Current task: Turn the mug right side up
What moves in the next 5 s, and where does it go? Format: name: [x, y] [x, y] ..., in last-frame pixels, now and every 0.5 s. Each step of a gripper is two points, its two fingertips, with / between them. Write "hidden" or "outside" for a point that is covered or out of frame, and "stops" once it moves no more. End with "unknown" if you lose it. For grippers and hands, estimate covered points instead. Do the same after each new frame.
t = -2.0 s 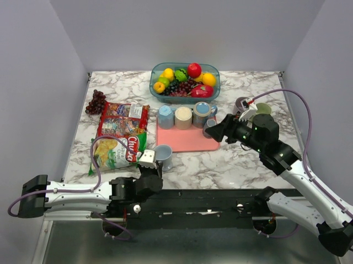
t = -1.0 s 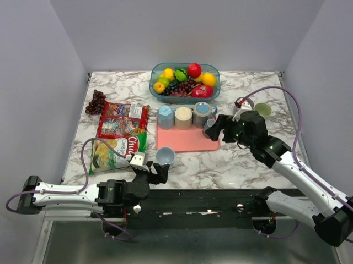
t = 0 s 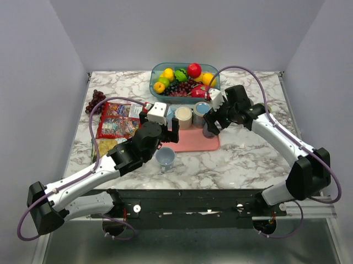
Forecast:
small gray patterned mug: [210, 129] [210, 129] [209, 129] [207, 130] [206, 130] [205, 130] [205, 130] [205, 131] [203, 123] [202, 109] [203, 103]
robot's left gripper: [159, 121]/[179, 126] [161, 121]/[180, 125] [162, 124]/[180, 129] [163, 125]/[181, 129] [163, 125]/[181, 130] [163, 126]/[181, 130] [163, 126]/[181, 130] [163, 126]/[181, 130] [162, 124]/[180, 129] [178, 122]/[191, 132] [195, 113]/[202, 126]
robot's right gripper: [208, 129]/[219, 117] [211, 131]/[219, 122] [210, 136]/[216, 129] [207, 138]/[214, 133] [209, 136]/[213, 133] [209, 136]/[214, 132] [209, 134]/[214, 131] [211, 133]/[211, 133] [209, 129]/[209, 129] [208, 114]/[208, 114] [210, 111]/[210, 111]

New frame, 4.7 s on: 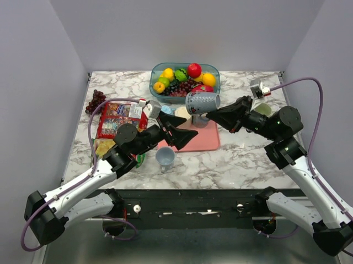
small gray patterned mug: [202, 103] [204, 103] [206, 102] [206, 102] [202, 108] [202, 139] [189, 158] stops
robot's left gripper: [187, 119]/[197, 131] [197, 109]/[202, 122] [207, 111]/[208, 117] [210, 113]/[210, 115] [202, 115]/[203, 116] [196, 149]/[198, 150] [186, 167]/[188, 168] [184, 167]/[186, 168] [176, 162]/[193, 168] [175, 146]/[194, 152] [161, 130]/[180, 133]
robot's right gripper: [208, 112]/[208, 112] [210, 111]/[210, 111] [209, 113]/[209, 113] [210, 112]/[210, 112] [213, 121]/[223, 110] [235, 119]/[254, 122] [233, 127]/[252, 131] [230, 129]/[248, 132] [222, 131]/[239, 133] [208, 107]/[226, 104] [211, 95]/[225, 94]

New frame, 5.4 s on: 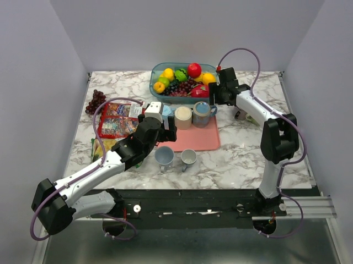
blue butterfly mug: [203, 114] [203, 116] [202, 124] [202, 124] [202, 124] [201, 123] [201, 122] [204, 113] [206, 99] [206, 98] [208, 97]
robot's left gripper: [158, 126]/[176, 128] [161, 128]/[179, 130] [164, 130]/[181, 134] [165, 128]/[182, 132] [165, 129]/[182, 133] [165, 129]/[182, 133] [164, 129]/[181, 133] [166, 129]/[183, 134] [186, 120]/[198, 128] [200, 111]/[205, 121] [209, 110]/[210, 113]
robot's right gripper: [210, 103]/[223, 101] [211, 108]/[224, 107] [212, 124]/[222, 122] [206, 127]/[219, 121] [204, 134]/[213, 130] [204, 131]/[210, 127] [207, 128]/[208, 128] [214, 118]/[216, 116] [213, 110]/[216, 108] [213, 112]/[214, 109] [212, 113]/[213, 111]

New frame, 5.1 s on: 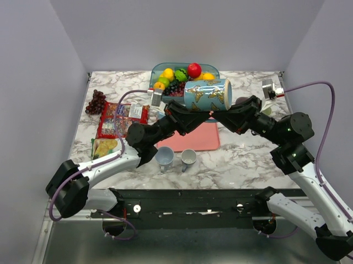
blue butterfly mug: [208, 96] [207, 106] [205, 118] [207, 134] [209, 150] [211, 154] stops
robot's left gripper: [210, 112]/[210, 113] [209, 112]/[210, 114] [197, 123]/[200, 125] [205, 147]/[208, 149] [201, 159]/[204, 161] [203, 160]/[206, 162] [202, 159]/[212, 166] [204, 148]/[220, 161] [171, 124]/[189, 130] [157, 124]/[176, 125] [157, 125]/[176, 126]
robot's right gripper: [212, 113]/[213, 110] [211, 115]/[219, 106] [228, 119]/[245, 120] [233, 123]/[251, 125] [233, 125]/[251, 128] [232, 126]/[250, 129] [231, 126]/[249, 129] [219, 115]/[237, 116] [194, 104]/[209, 99] [189, 99]/[194, 98] [186, 106]/[191, 105]

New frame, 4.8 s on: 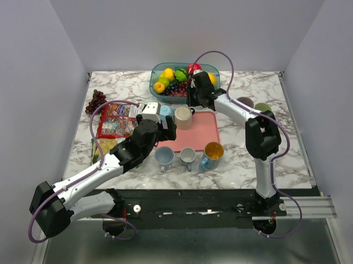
cream mug with black handle: [183, 118] [183, 121] [183, 126] [183, 126] [183, 126] [181, 127] [187, 124] [191, 122] [191, 121] [191, 121] [193, 109]
robot's right gripper: [187, 103]/[192, 102] [189, 110]/[194, 110] [195, 121]/[199, 120] [192, 128]/[201, 120] [192, 132]/[197, 122] [188, 134]/[191, 128] [195, 128]/[196, 127] [197, 133]/[204, 127] [196, 130]/[202, 125] [198, 127]/[199, 126] [201, 119]/[203, 119]

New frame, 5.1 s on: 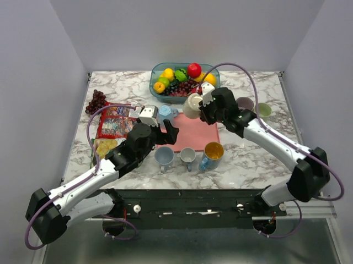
cream mug with black handle: [193, 106] [200, 101] [208, 98] [209, 103] [210, 106] [210, 104] [218, 108] [230, 115] [243, 123] [243, 133] [240, 144]
robot's left gripper: [161, 127]/[178, 129] [182, 119]/[194, 127] [206, 114]/[211, 123] [211, 119]/[213, 128] [210, 118]/[212, 124] [212, 119]/[213, 121] [213, 117]/[214, 118] [217, 119]/[219, 120] [233, 132]/[235, 134] [236, 146]/[237, 147] [232, 153]/[234, 154]
robot's right gripper: [202, 114]/[204, 114] [204, 109]/[205, 108] [212, 111]/[212, 110] [213, 116]/[213, 115] [212, 120]/[213, 119] [212, 119]/[212, 118] [214, 120]/[221, 113] [237, 114]/[251, 115] [262, 114]/[276, 119] [261, 116]/[276, 121] [262, 118]/[278, 124]

